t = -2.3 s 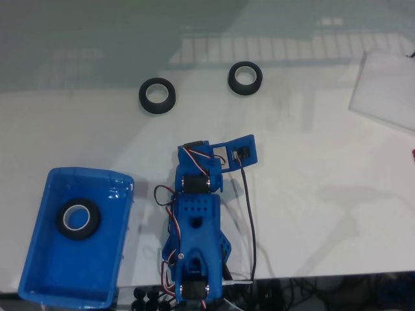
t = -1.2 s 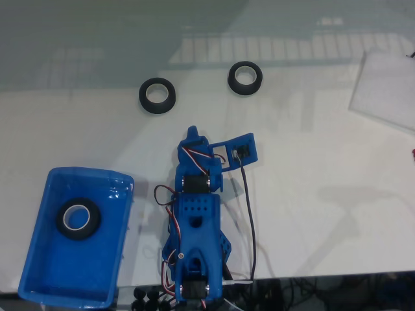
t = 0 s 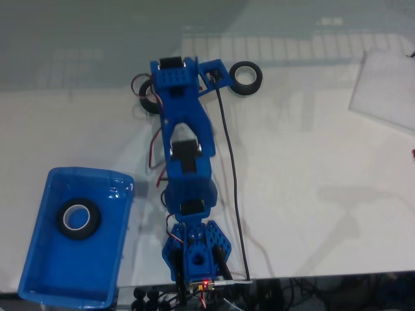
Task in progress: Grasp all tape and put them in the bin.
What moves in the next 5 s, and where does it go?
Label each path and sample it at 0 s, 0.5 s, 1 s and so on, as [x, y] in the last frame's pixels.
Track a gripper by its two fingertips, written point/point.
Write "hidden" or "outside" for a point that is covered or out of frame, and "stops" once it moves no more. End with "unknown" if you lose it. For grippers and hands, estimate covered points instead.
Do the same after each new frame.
black tape roll: [157, 96] [157, 96] [156, 95] [103, 112] [60, 158] [53, 223] [62, 244] [67, 249] stops
gripper: [178, 111]/[170, 91] [169, 111]/[161, 94] [166, 111]/[164, 107] [143, 96]/[141, 93] [73, 163]/[68, 162] [71, 224]/[65, 225] [69, 224]/[30, 226] [92, 120]/[73, 92] [211, 58]/[222, 29] [228, 79]/[241, 57] [234, 90]/[248, 74]

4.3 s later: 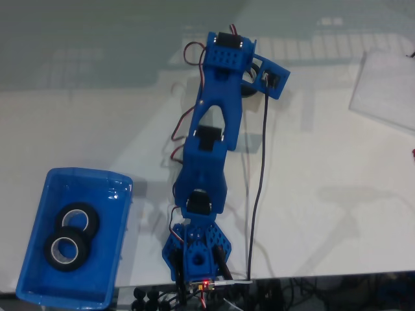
black tape roll: [245, 78] hidden hidden hidden hidden [134, 91] [59, 177] [61, 220] [71, 224] stops
gripper: [227, 70]/[242, 45] [230, 88]/[244, 70] [233, 94]/[246, 81] [234, 92]/[236, 90] [230, 79]/[232, 77] [128, 92]/[128, 88] [75, 196]/[70, 194] [75, 221]/[68, 219] [74, 219]/[22, 206] [90, 138]/[54, 102] [163, 77]/[156, 53]

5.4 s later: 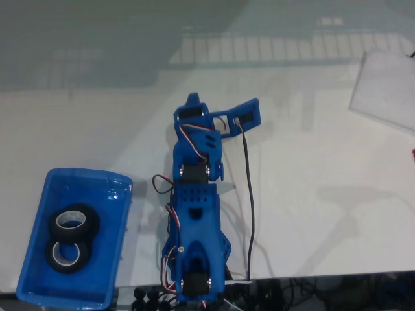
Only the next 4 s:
gripper: [195, 94]/[195, 94] [200, 116]/[200, 116] [200, 132]/[200, 132] stops

